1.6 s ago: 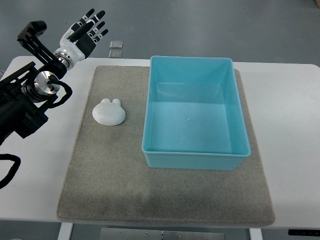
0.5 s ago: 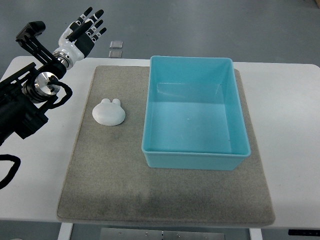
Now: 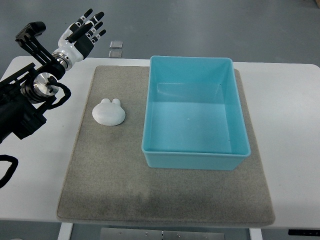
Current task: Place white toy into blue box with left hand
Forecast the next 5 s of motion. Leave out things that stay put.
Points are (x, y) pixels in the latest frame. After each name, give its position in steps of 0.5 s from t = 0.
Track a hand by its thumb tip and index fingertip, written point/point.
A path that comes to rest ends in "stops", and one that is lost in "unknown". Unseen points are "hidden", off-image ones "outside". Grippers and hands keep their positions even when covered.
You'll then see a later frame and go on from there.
white plush toy: (109, 113) (109, 113) (109, 113) (109, 113) (109, 113) (109, 113) (109, 113) (109, 113) (110, 113) (111, 111) (113, 100)
five-fingered robot hand: (102, 14)/(91, 10) (110, 37)/(104, 24) (118, 60)/(116, 37) (125, 83)/(127, 51) (115, 100)/(126, 67) (106, 115)/(125, 81) (103, 119)/(125, 87) (100, 123)/(125, 92) (101, 123)/(124, 95) (106, 119)/(121, 103) (111, 104)/(120, 92)

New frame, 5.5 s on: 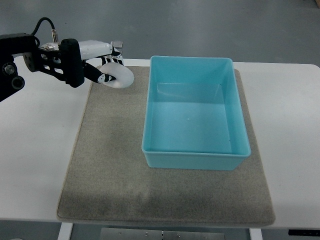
white plush toy: (117, 74) (153, 62) (174, 81) (181, 100) (184, 113) (184, 119) stops
five-fingered robot hand: (115, 79)/(123, 66) (151, 66)/(159, 51) (172, 85)/(180, 71) (175, 103)/(187, 85) (174, 105)/(189, 78) (173, 84)/(183, 41) (157, 43)/(151, 7) (119, 6)/(100, 0) (95, 0)/(84, 0) (82, 1)/(69, 3) (82, 4)/(70, 6)

